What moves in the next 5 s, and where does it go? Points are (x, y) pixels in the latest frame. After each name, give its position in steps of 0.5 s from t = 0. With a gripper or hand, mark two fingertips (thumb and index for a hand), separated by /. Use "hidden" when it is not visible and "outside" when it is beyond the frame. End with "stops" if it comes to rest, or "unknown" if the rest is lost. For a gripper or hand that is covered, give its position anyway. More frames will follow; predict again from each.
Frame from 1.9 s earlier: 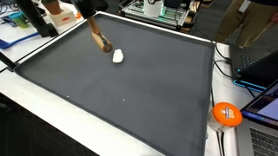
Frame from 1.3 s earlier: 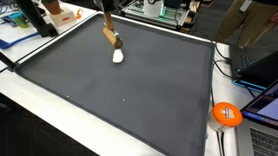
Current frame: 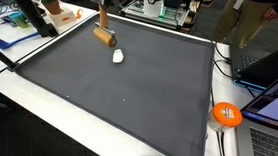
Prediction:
wooden hand roller: (105, 32) (105, 31) (106, 31) (115, 32) (123, 32) (120, 30) (118, 30) (115, 30) (117, 33) (119, 36) (121, 38)
gripper: outside outside outside/(107, 1) (119, 4)/(126, 7) (128, 3)/(134, 7) (127, 3)/(133, 6) (125, 3)/(130, 7) (122, 3)/(128, 8) (126, 9)/(131, 13) (129, 13)/(134, 18) (131, 15)/(136, 20)

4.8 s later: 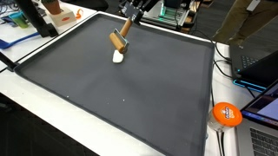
wooden hand roller: (121, 38) (121, 38) (141, 40) (132, 8) (128, 5) (126, 10) (119, 17) (108, 23) (111, 33) (116, 44) (118, 47)
bystander's hand: outside outside outside (251, 1)/(255, 3) (254, 7)/(257, 10) (258, 14)/(261, 18) (261, 17)/(264, 21) (258, 19)/(261, 23) (257, 20)/(261, 24) stops
gripper: (130, 14)/(135, 19) (129, 13)/(134, 18) (143, 14)/(150, 18) outside outside outside outside outside (102, 11)/(115, 11) (110, 30)/(121, 29) (110, 31)/(121, 29)

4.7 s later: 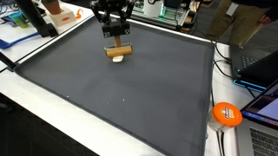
wooden hand roller: (118, 48) (118, 47) (117, 46) (116, 46) (118, 39) (120, 27) (120, 33) (122, 41) (118, 39) (114, 42) (116, 45)
gripper: (110, 30)/(121, 29) (110, 31)/(120, 29) (109, 31)/(119, 29) (108, 31)/(118, 29) (110, 26)/(121, 25) (113, 0)/(126, 2) (113, 7)/(125, 8) (113, 19)/(125, 18) (108, 15)/(121, 15) (100, 17)/(112, 19) (112, 25)/(123, 25)

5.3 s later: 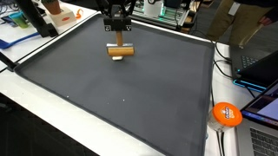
wooden hand roller: (120, 47) (120, 49) (118, 55) (118, 59) (117, 39) (115, 43) (115, 48) (114, 44) (110, 32) (106, 21) (100, 29)
gripper: (113, 25)/(124, 25) (111, 28)/(122, 28) (110, 33)/(121, 33) (109, 39)/(121, 39) (108, 9)/(121, 10) (108, 15)/(120, 15) (105, 29)/(116, 29) (106, 26)/(116, 27) (106, 23)/(116, 24) outside outside

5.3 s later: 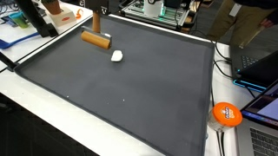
wooden hand roller: (96, 34) (116, 47) (118, 48) (119, 49) (117, 52) (114, 54) (111, 57) (108, 54) (108, 49) (111, 47) (114, 49)
gripper: (91, 3)/(102, 8) (110, 19)/(120, 22) (110, 22)/(119, 25) (112, 24)/(121, 27) (109, 27)/(117, 31) (106, 30)/(113, 34) (103, 32)/(109, 37) (99, 33)/(105, 38) (104, 15)/(111, 20) (106, 21)/(112, 26) (108, 25)/(115, 29)

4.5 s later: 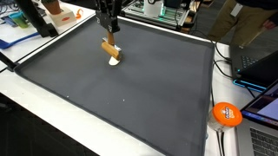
wooden hand roller: (111, 46) (114, 49) (115, 41) (116, 32) (117, 23) (117, 18) (117, 15) (117, 15) (118, 14) (118, 16) (119, 18)
bystander's hand: (263, 25)/(266, 29) (262, 26)/(266, 29) (260, 23)/(263, 27) (257, 21)/(260, 26) (255, 19)/(256, 24) (252, 7)/(255, 10) (254, 6)/(257, 9) (259, 11)/(262, 14) (263, 16)/(267, 19) (265, 16)/(268, 19) (266, 16)/(269, 19)
gripper: (105, 21)/(112, 26) (108, 25)/(115, 29) (110, 25)/(117, 29) (116, 25)/(123, 29) outside outside outside outside outside outside outside

